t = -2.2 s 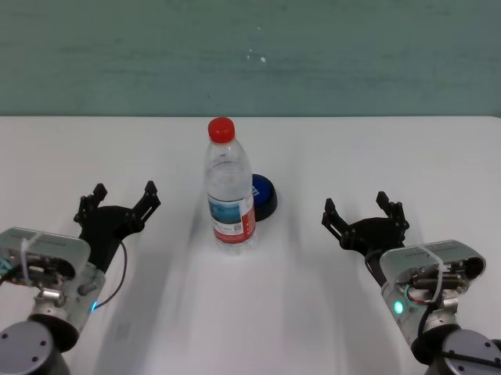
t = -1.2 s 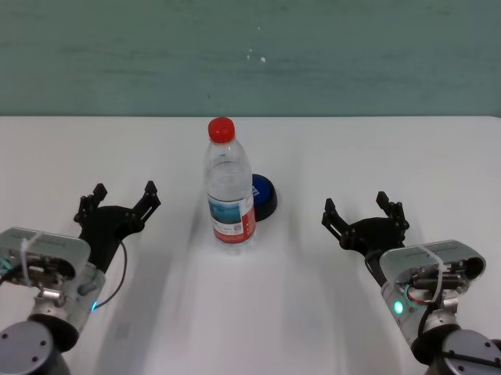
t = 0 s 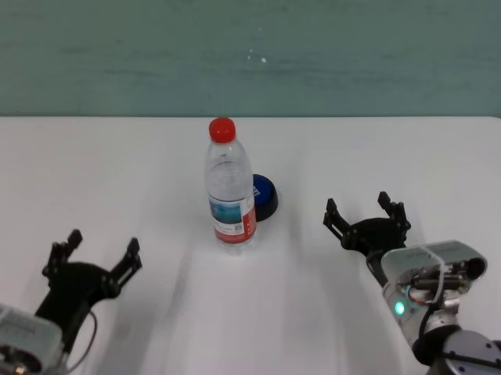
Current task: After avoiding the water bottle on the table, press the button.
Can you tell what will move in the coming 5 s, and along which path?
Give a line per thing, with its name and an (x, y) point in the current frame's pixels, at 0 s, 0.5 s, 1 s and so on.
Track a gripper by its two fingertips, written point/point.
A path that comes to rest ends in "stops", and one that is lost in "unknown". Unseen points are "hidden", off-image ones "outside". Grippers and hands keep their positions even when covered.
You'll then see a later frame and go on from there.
robot's left gripper: (72, 217)/(128, 234) (109, 225)/(161, 249) (135, 215)/(182, 243) (153, 207)/(198, 237) (160, 206)/(205, 236) (159, 207)/(204, 236) (136, 216)/(183, 245) (96, 230)/(147, 258) (63, 218)/(114, 246) (60, 195)/(108, 219) (89, 176)/(133, 200)

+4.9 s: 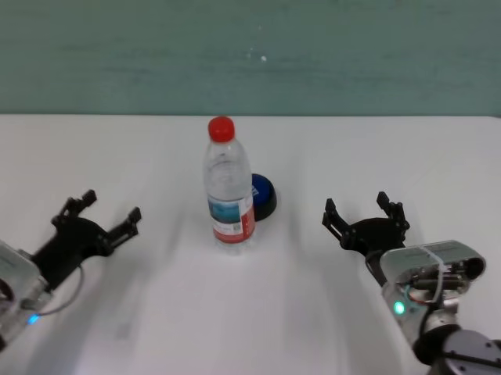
robot's left gripper: (83, 180)/(128, 205) (109, 156)/(150, 181) (135, 136)/(175, 162) (155, 128)/(194, 154) (165, 126)/(204, 152) (163, 125)/(202, 150) (140, 123)/(182, 146) (93, 131)/(141, 149) (75, 155)/(128, 171) (87, 186)/(142, 201) (107, 219)/(161, 237)

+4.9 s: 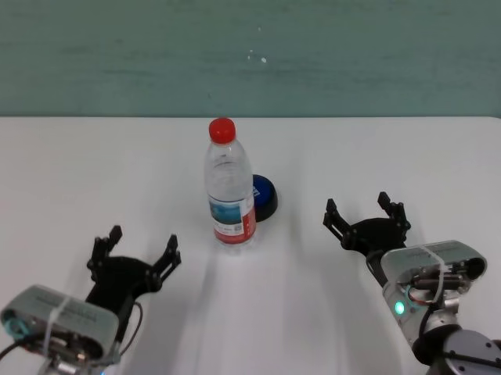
robot's left gripper: (105, 214)/(158, 231) (109, 229)/(162, 248) (105, 223)/(159, 243) stops
robot's right gripper: (329, 196)/(377, 190) (329, 196)/(377, 190) (329, 196)/(377, 190) (329, 196)/(377, 190) (329, 196)/(377, 190) (328, 195)/(377, 189) (319, 196)/(367, 188) (304, 214)/(349, 199) (306, 234)/(348, 213) stops

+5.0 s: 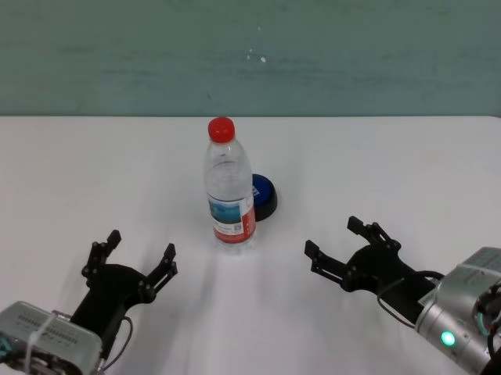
robot's right gripper: (306, 238)/(346, 216) (312, 232)/(352, 210) (327, 216)/(366, 194) (332, 201)/(369, 179) (322, 183)/(357, 161) (306, 169)/(340, 146) (296, 163)/(329, 140) (288, 161)/(320, 138) (278, 160)/(309, 137) (272, 160)/(303, 138) (271, 161)/(301, 140)

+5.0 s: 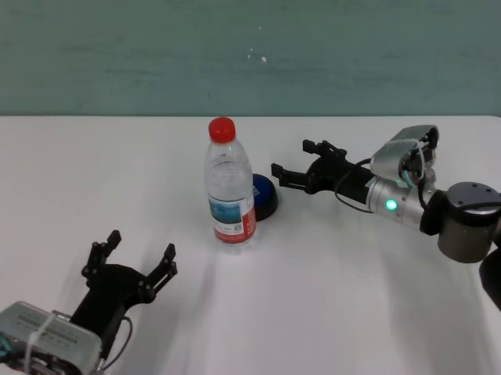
robot's right gripper: (271, 161)/(301, 140) (272, 164)/(301, 142) (270, 169)/(300, 148) (270, 172)/(298, 151) (266, 170)/(294, 150) (259, 167)/(286, 147) (254, 173)/(281, 153) (252, 180)/(278, 160) (252, 172)/(280, 151) (251, 161)/(280, 138) (266, 161)/(296, 138)

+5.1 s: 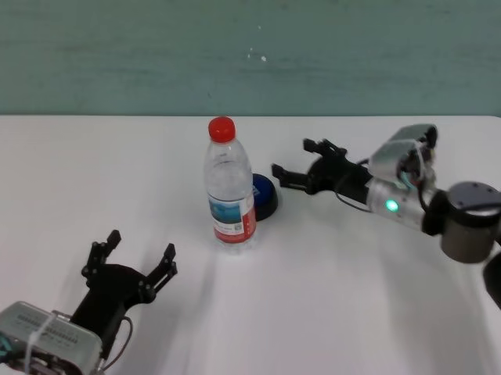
robot's right gripper: (272, 162)/(302, 139) (297, 167)/(330, 144) (308, 175)/(345, 152) (312, 185)/(353, 164) (305, 203)/(347, 182) (298, 215)/(339, 194) (299, 216)/(340, 194) (298, 222)/(340, 197) (305, 229)/(348, 205) (327, 225)/(373, 205) (341, 224)/(387, 207)

